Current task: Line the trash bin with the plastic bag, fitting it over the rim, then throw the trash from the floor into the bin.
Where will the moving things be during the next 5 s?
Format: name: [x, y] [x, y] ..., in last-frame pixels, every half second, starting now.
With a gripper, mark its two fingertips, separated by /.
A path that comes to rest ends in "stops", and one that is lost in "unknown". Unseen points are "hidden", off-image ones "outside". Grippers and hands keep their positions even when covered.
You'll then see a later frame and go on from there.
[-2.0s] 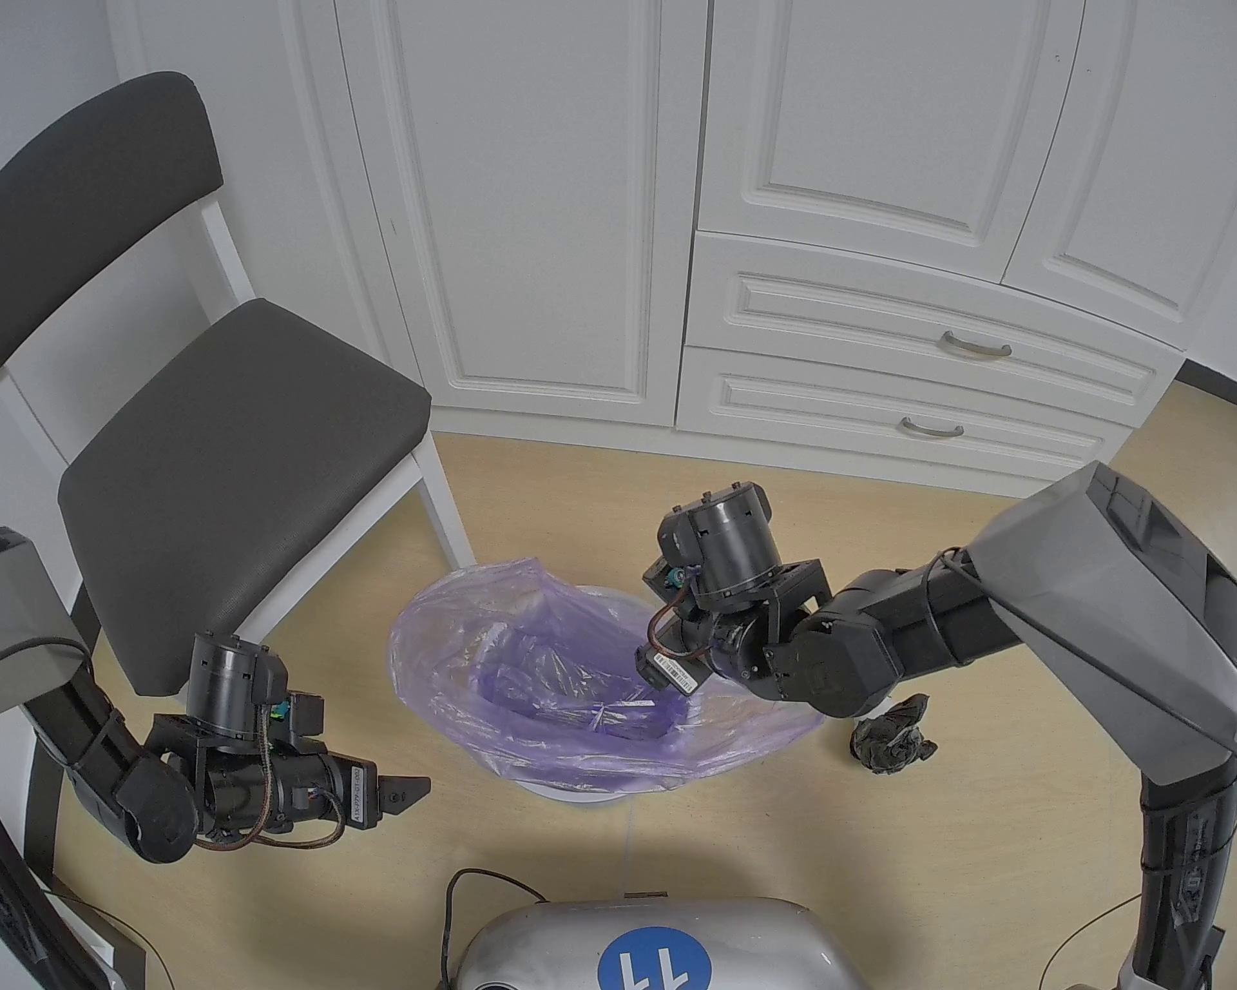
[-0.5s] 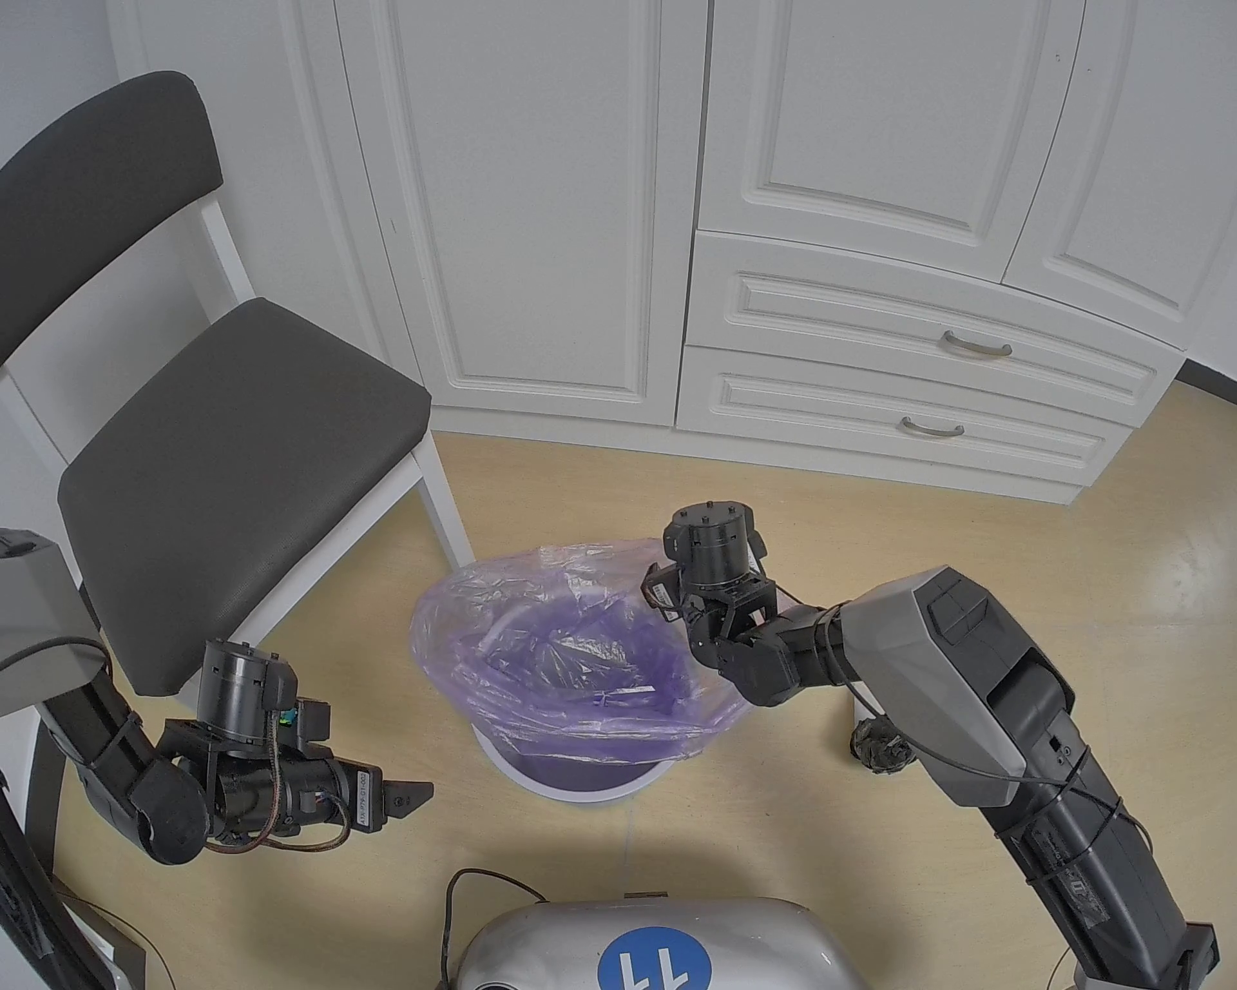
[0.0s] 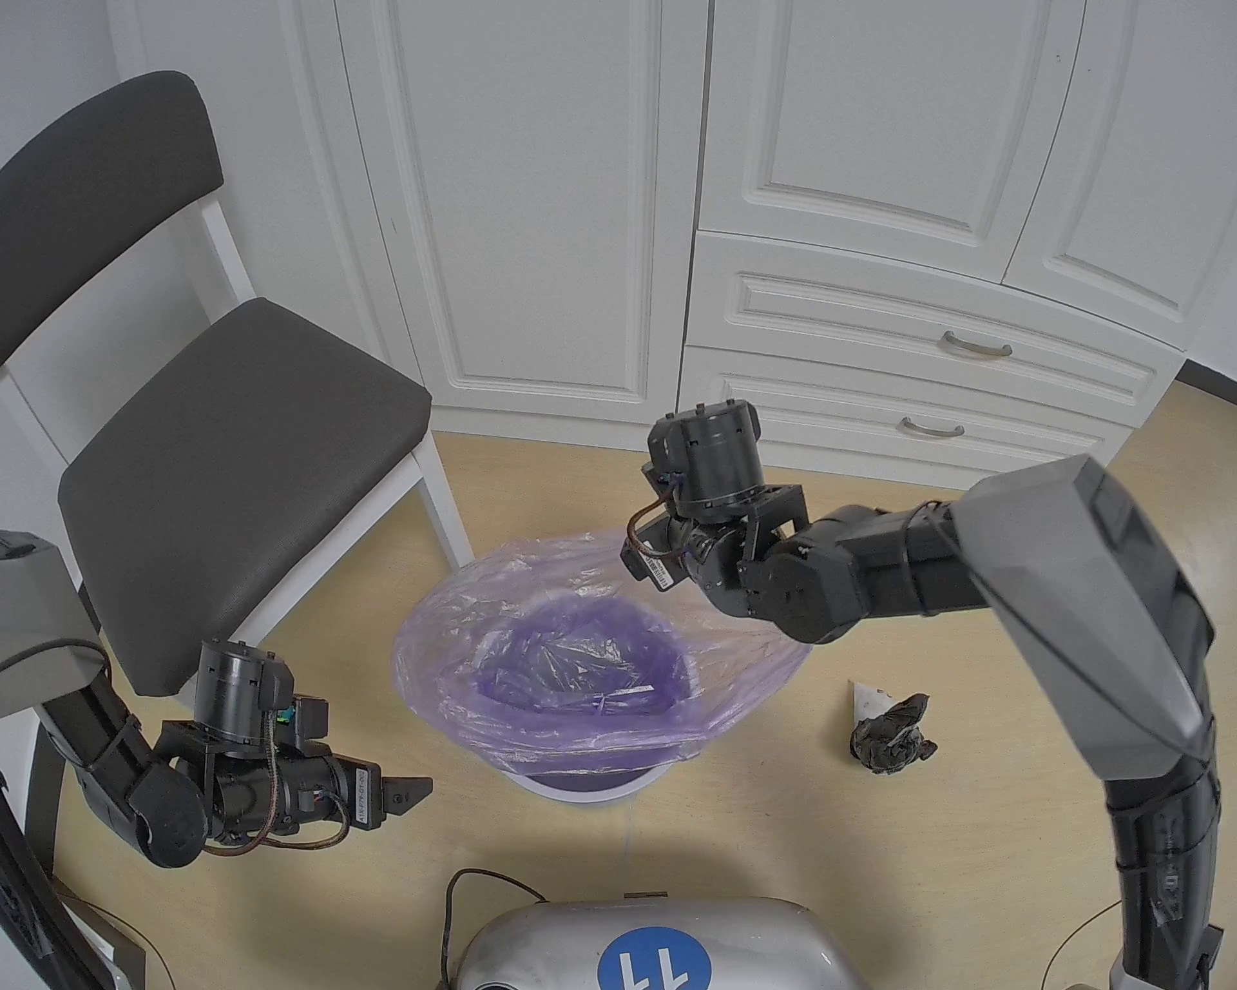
purple plastic bag: [595, 652] [598, 650] [599, 651] [602, 656] [606, 663] [609, 669] stops
robot's left gripper: [341, 761]/[428, 782] [341, 754]/[429, 775] [342, 743]/[432, 768] [337, 731]/[429, 757] stops
robot's right gripper: [642, 535]/[728, 478] [652, 588]/[745, 521] [610, 759]/[692, 665] [561, 818]/[626, 730] [594, 772]/[600, 765] [587, 811]/[590, 806] [578, 824]/[581, 819] [558, 846]/[560, 841] [559, 887]/[561, 882] [516, 907]/[544, 837] [509, 858]/[560, 763]

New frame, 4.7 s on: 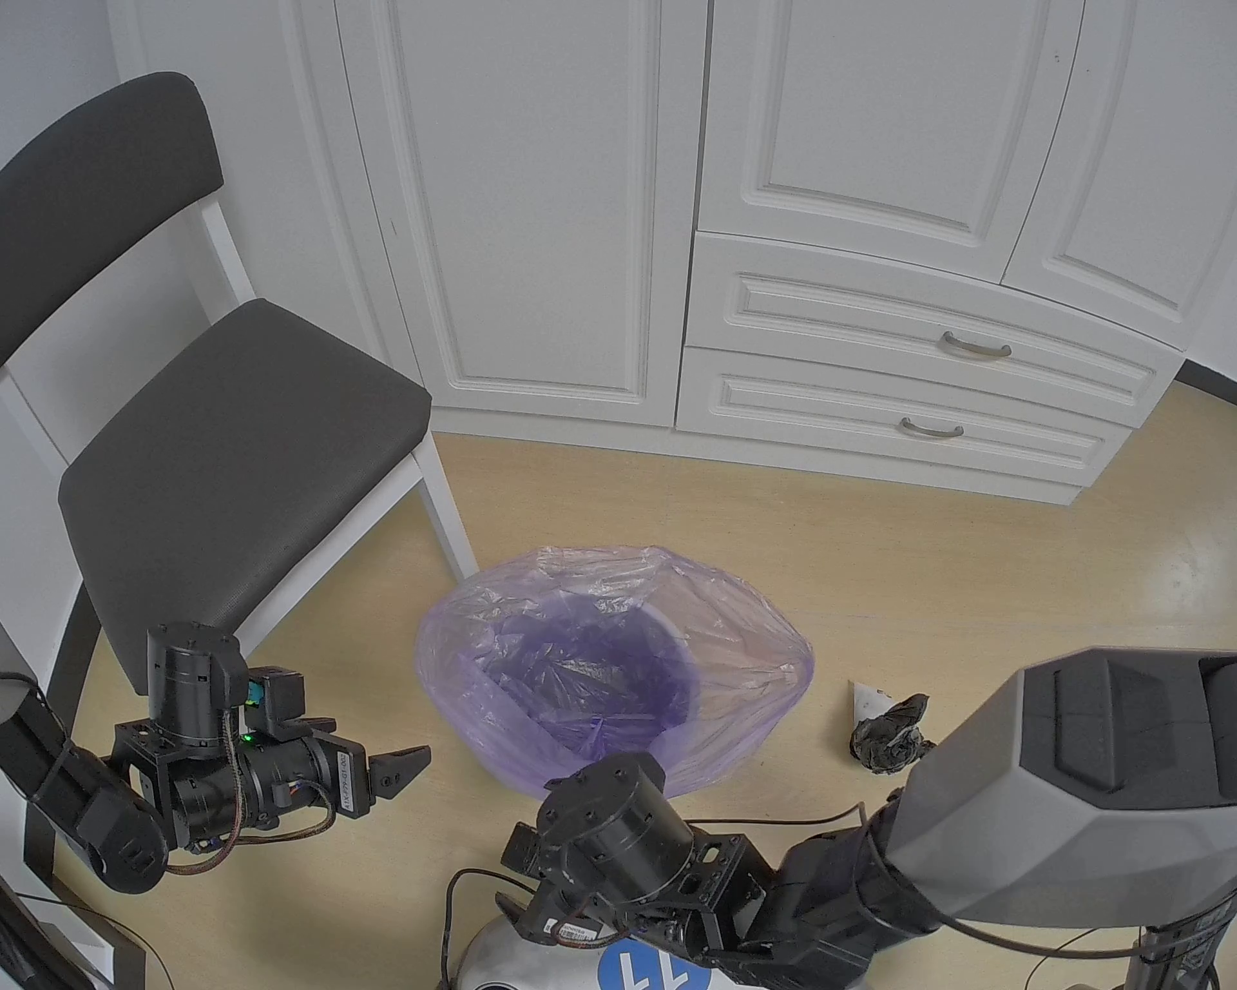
purple plastic bag: [611, 671] [611, 681] [611, 690] [613, 681] [603, 659] [613, 667] [609, 667] [603, 663] [606, 676] [607, 699] [604, 708]
robot's right gripper: [504, 894]/[552, 790] [523, 824]/[555, 769] [526, 850]/[528, 845] [546, 822]/[548, 818] [563, 689]/[566, 684] [605, 732]/[608, 729] [600, 722]/[603, 719] [577, 681]/[581, 678] [576, 754]/[579, 749] [537, 858]/[539, 854] [486, 882]/[531, 796]

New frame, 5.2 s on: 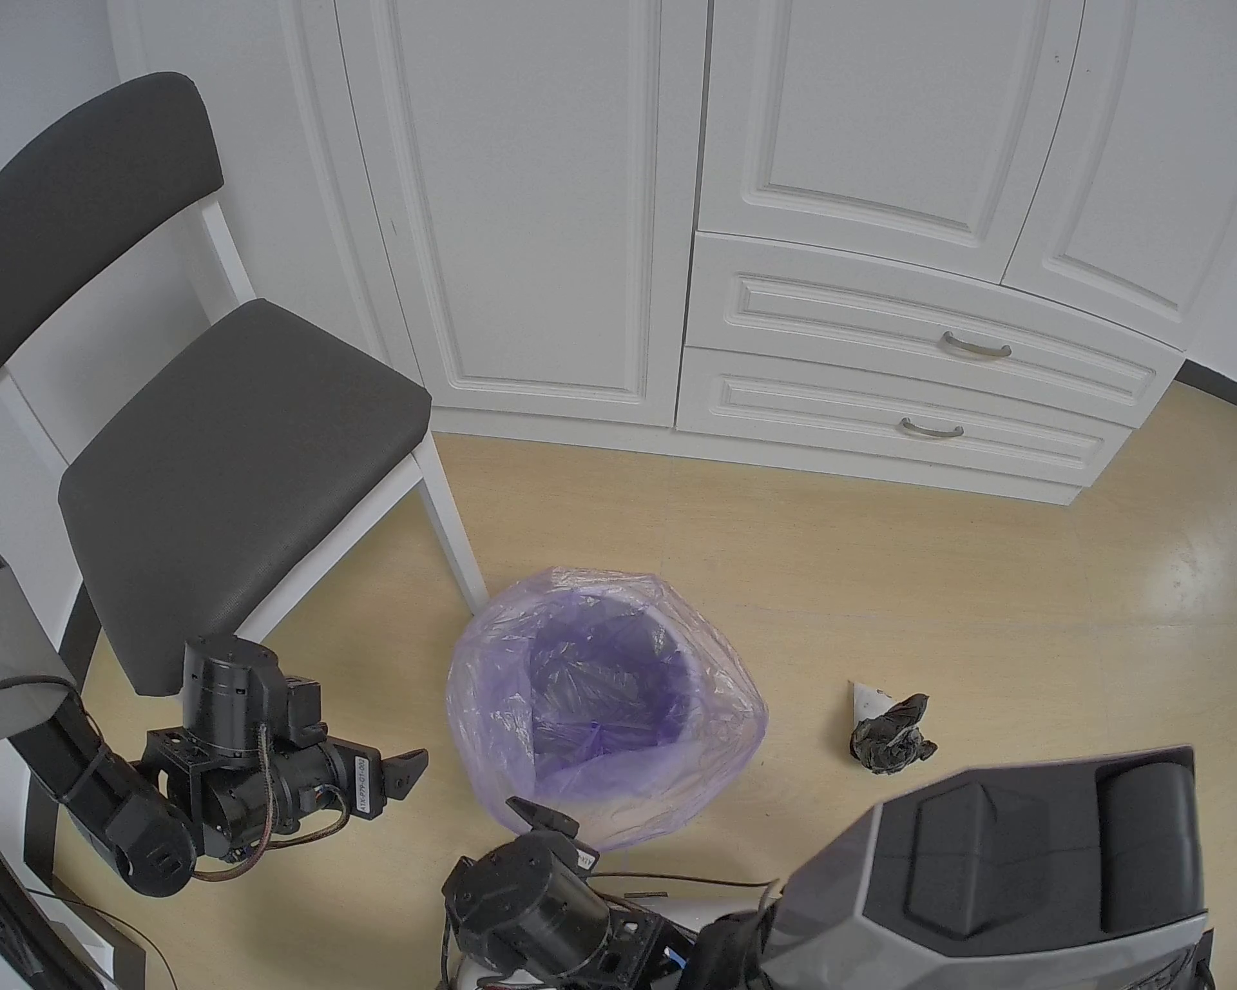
purple plastic bag: [603, 708] [603, 708] [593, 702] [582, 695] [580, 698] [581, 702] stops
robot's left gripper: [325, 729]/[421, 753] [353, 721]/[454, 734] [388, 689]/[488, 694] [349, 683]/[438, 678] [349, 709]/[432, 702] [352, 710]/[436, 703] [352, 676]/[438, 665] [390, 664]/[469, 641] [382, 681]/[453, 652] [357, 663]/[438, 642] [344, 666]/[432, 674]
robot's right gripper: [455, 895]/[514, 804] [499, 816]/[606, 729] [639, 667]/[758, 583] [629, 717]/[729, 648] [640, 719]/[727, 667] [651, 747]/[733, 692] [635, 736]/[719, 681] [630, 720]/[715, 669] [620, 711]/[706, 664] [632, 698]/[721, 646] [637, 798]/[700, 713]

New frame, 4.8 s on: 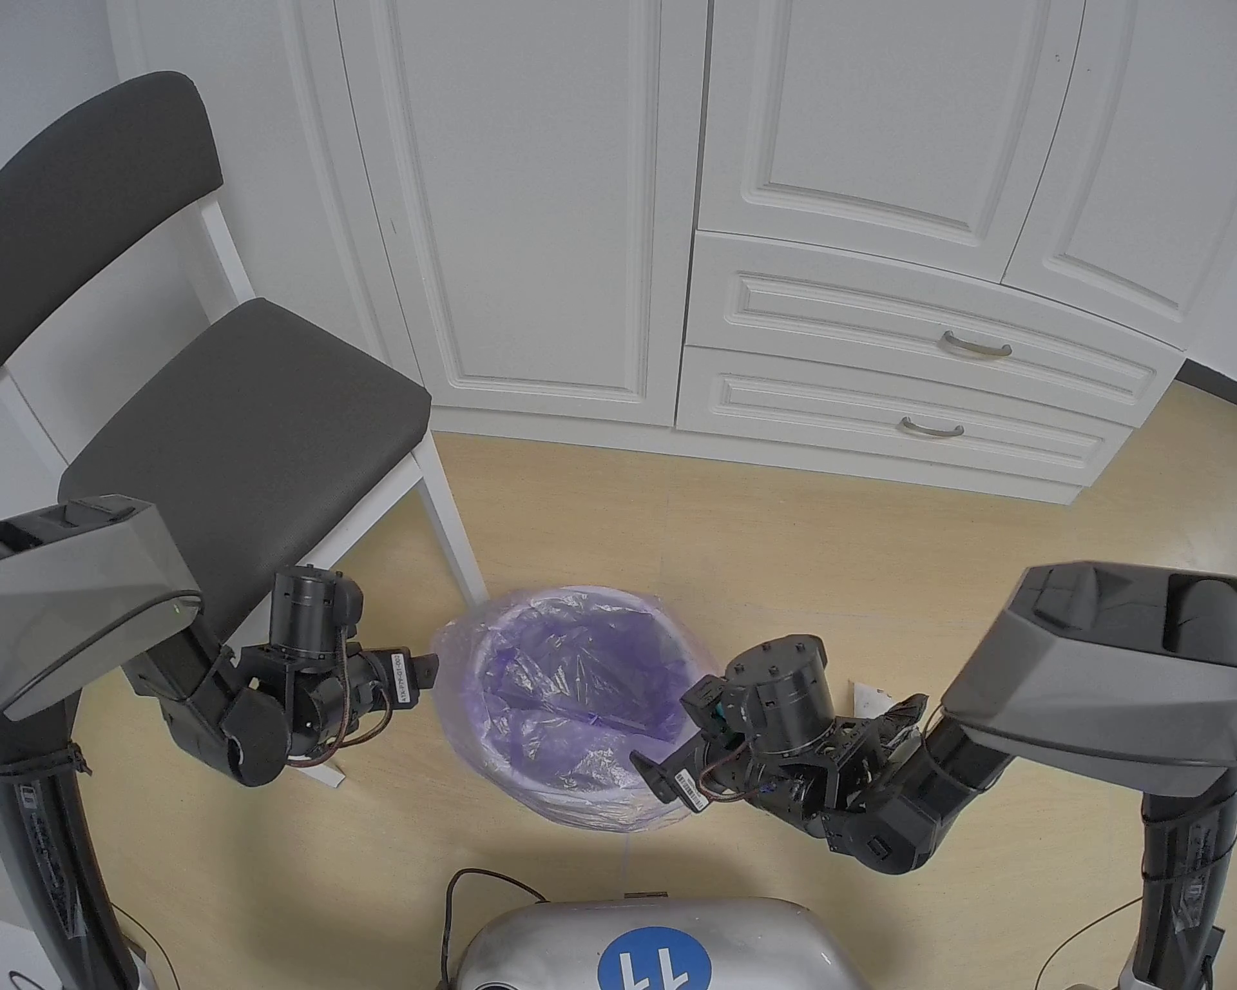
purple plastic bag: [574, 708] [574, 708] [574, 708] [574, 708] [574, 709] [573, 713] [570, 720] [566, 728] [566, 733] stops
robot's left gripper: [344, 663]/[430, 657] [345, 651]/[432, 676] [344, 670]/[429, 703] [350, 670]/[434, 704] [351, 673]/[435, 707] [353, 673]/[437, 707] [358, 676]/[443, 711] [365, 685]/[449, 721] [373, 691]/[457, 727] [355, 699]/[438, 726] [368, 712]/[444, 731]
robot's right gripper: [638, 752]/[717, 683] [593, 801]/[640, 707] [548, 769]/[594, 683] [551, 771]/[602, 697] [553, 778]/[600, 710] [577, 762]/[580, 758] [566, 854]/[567, 850] [544, 873]/[555, 846] [545, 851]/[604, 752] [705, 716]/[807, 657] [817, 557]/[925, 509]

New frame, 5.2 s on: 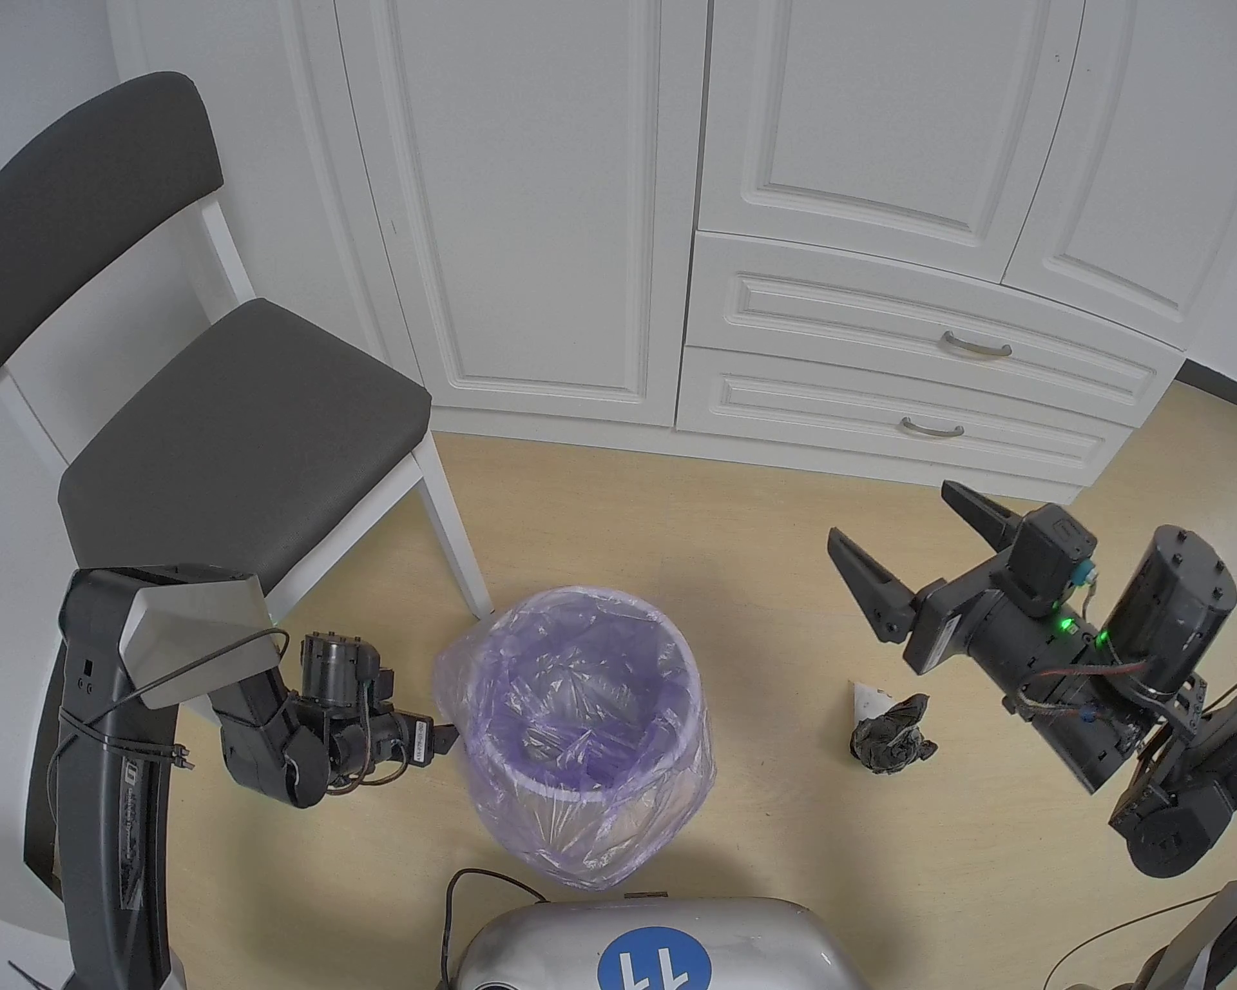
robot's left gripper: [379, 709]/[454, 726] [402, 695]/[478, 707] [410, 686]/[485, 696] [396, 710]/[470, 724] [383, 733]/[460, 749] [357, 726]/[436, 745] [347, 649]/[430, 668] [375, 644]/[456, 655] [382, 647]/[459, 649] [399, 664]/[472, 664] [402, 682]/[474, 682]
robot's right gripper: [839, 534]/[946, 487] [1017, 463]/[1092, 405] [1086, 717]/[1113, 615] [1020, 629]/[1062, 591] [1025, 434]/[1069, 432] [981, 648]/[1048, 609] [895, 619]/[992, 594] [878, 645]/[979, 614] [875, 651]/[976, 619] [845, 671]/[946, 641] [797, 692]/[894, 667]

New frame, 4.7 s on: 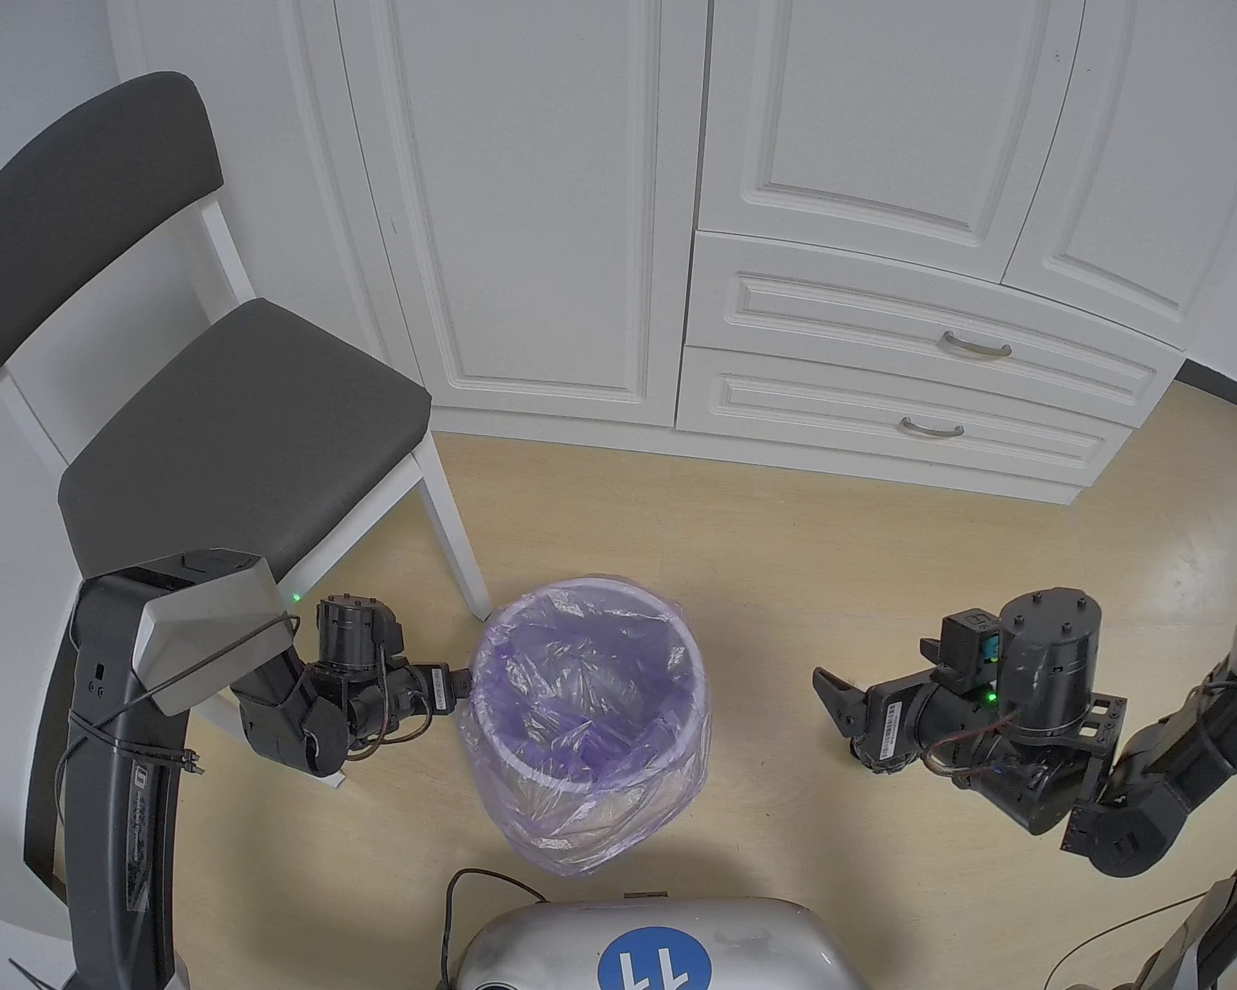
robot's left gripper: [402, 670]/[475, 670] [399, 683]/[472, 684] [377, 668]/[452, 676] [361, 657]/[434, 667] [357, 654]/[430, 664] [359, 657]/[433, 667] [360, 660]/[434, 670] [363, 663]/[436, 677] [364, 669]/[436, 684] [396, 691]/[470, 711] [406, 695]/[481, 718]
robot's right gripper: [823, 673]/[923, 646] [774, 693]/[870, 666] [681, 672]/[776, 634] [633, 724]/[719, 676] [672, 766]/[755, 707] [678, 785]/[757, 725] [702, 762]/[778, 711] [711, 763]/[787, 715] [741, 727]/[823, 673] [734, 678]/[821, 632] [726, 620]/[812, 589]

